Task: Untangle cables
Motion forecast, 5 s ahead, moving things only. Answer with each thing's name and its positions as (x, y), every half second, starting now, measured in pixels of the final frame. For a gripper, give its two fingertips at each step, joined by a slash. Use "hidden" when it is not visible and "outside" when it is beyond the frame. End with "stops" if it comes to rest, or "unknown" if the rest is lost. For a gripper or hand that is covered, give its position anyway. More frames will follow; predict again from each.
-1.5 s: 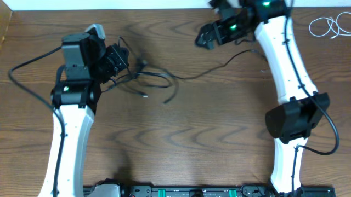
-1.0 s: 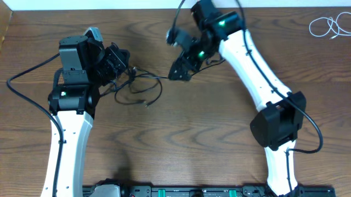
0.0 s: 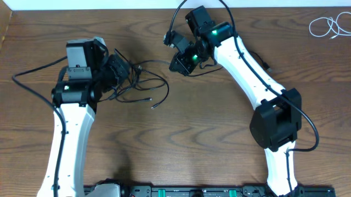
short black cable: (189, 71) (206, 57) (223, 44) (239, 35) (257, 34) (261, 32) (337, 107) (344, 49) (347, 115) hidden (349, 104)
robot's left gripper: (127, 66)/(128, 66) (128, 83)/(129, 82) (115, 89)/(116, 89) (108, 91)/(109, 90) (108, 91)/(109, 90) (108, 91)/(109, 90) (108, 89)/(109, 89) (108, 89)/(109, 88) (108, 87)/(109, 87) stops
robot's right gripper: (172, 67)/(172, 67) (205, 33)/(205, 33) (256, 17)/(256, 17) (284, 13)/(284, 13) (258, 22)/(258, 22) (291, 12)/(291, 12) outside outside outside outside outside

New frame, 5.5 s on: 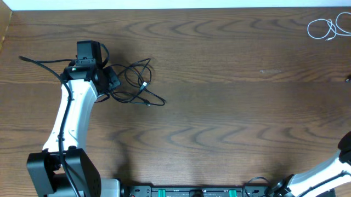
short black cable: (348, 79) (345, 74) (341, 70) (337, 67) stops
long black cable: (135, 85) (135, 85) (135, 85) (135, 85) (140, 82) (155, 80) (193, 60) (177, 63) (183, 51) (166, 69) (184, 58)
robot's left gripper: (107, 85)/(108, 84) (107, 85)/(108, 84) (107, 85)/(108, 84) (107, 85)/(108, 84) (116, 79)/(117, 79) (165, 61)/(165, 61) (189, 28)/(189, 28) (187, 25)/(187, 25) (182, 21)/(182, 20) (181, 21)/(182, 20) (184, 24)/(184, 24)
robot's right gripper: outside outside outside outside outside (271, 22)/(293, 24) (254, 27)/(275, 28) (215, 42)/(232, 38) (189, 67)/(198, 57) (188, 63)/(197, 53) (188, 59)/(190, 55)

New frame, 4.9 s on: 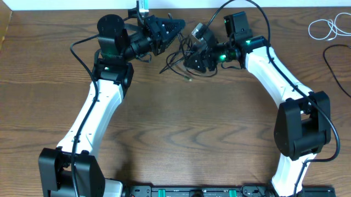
long black cable: (184, 57) (186, 63) (190, 62) (196, 71) (204, 76) (219, 82) (222, 83) stops
robot's left gripper: (184, 24)/(184, 23) (173, 25)/(173, 24) (150, 50)/(151, 49) (138, 49)/(138, 49) (138, 54)/(138, 54) (144, 80)/(156, 78) (166, 72)/(174, 72) (187, 78)/(195, 75) (199, 83)/(207, 80) (200, 85)/(207, 83) (204, 80)/(211, 78)
robot's right gripper: (185, 62)/(191, 54) (201, 55)/(201, 55) (246, 40)/(246, 40) (286, 53)/(286, 53) (281, 55)/(281, 55) (267, 58)/(279, 61) (245, 53)/(256, 54) (221, 63)/(232, 62) stops

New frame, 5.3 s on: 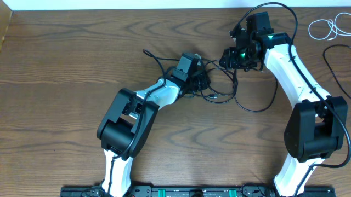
long black cable: (225, 85) (223, 85) (222, 85) (221, 89) (218, 92) (218, 92) (218, 93) (221, 90) (226, 81) (221, 85) (210, 84)
robot's left gripper: (208, 81)/(209, 81) (211, 67)/(212, 67) (211, 67)/(212, 67) (207, 75)/(207, 75) (200, 82)/(201, 82) (199, 84)/(199, 84) (198, 84)/(199, 84) (194, 89)/(195, 89) (191, 90)/(191, 90) (178, 87)/(179, 87) (184, 75)/(185, 75)
robot's right gripper: (221, 63)/(231, 63) (220, 64)/(229, 64) (219, 69)/(227, 69) (219, 76)/(227, 77) (214, 83)/(222, 83) (214, 93)/(221, 93) (215, 95)/(220, 95) (216, 85)/(216, 85) (282, 29)/(282, 29) (301, 41)/(301, 41) (242, 61)/(251, 62)

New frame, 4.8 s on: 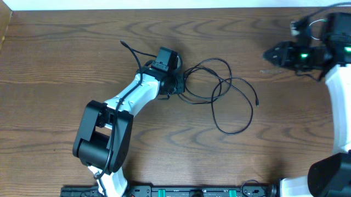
long black cable: (216, 91) (200, 75) (194, 70) (194, 72) (191, 71) (188, 70) (188, 70) (189, 69) (192, 65) (193, 65) (192, 70)
robot's left gripper: (180, 86)/(181, 86) (187, 44)/(188, 44) (188, 37)/(189, 36) (186, 35)/(187, 35) (174, 35)/(175, 34) (171, 34)/(172, 34) (171, 36)/(172, 36) (154, 50)/(155, 50) (145, 43)/(146, 43) (173, 9)/(174, 9) outside
robot's right gripper: (265, 54)/(273, 57) (218, 69)/(226, 68) (193, 72)/(202, 70) (176, 82)/(184, 81) (179, 80)/(179, 80) (170, 87)/(177, 87) (171, 92)/(171, 92) (202, 51)/(202, 51) (266, 39)/(266, 39) (256, 58)/(266, 62) (221, 59)/(236, 46)

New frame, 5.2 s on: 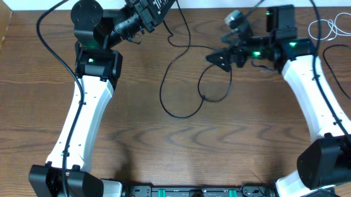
long black cable: (192, 74) (197, 78) (197, 79) (198, 82) (199, 84) (201, 85) (202, 87) (202, 88) (202, 89) (199, 89) (197, 89)
robot's left gripper: outside (177, 2)/(177, 1) (167, 8)/(167, 7) (175, 24)/(175, 24) (180, 81)/(181, 80) (183, 90)/(184, 89) (187, 91)/(187, 90) (189, 92)/(189, 92) (175, 73)/(175, 73) (174, 68)/(175, 67) (175, 61)/(175, 60)
robot's right gripper: (204, 56)/(217, 38) (180, 46)/(195, 26) (178, 56)/(191, 35) (173, 52)/(191, 35) (185, 50)/(207, 42) (183, 69)/(197, 53) (186, 75)/(193, 53) (189, 70)/(192, 63) (194, 76)/(194, 76) (180, 84)/(181, 80) (177, 74)/(177, 74)

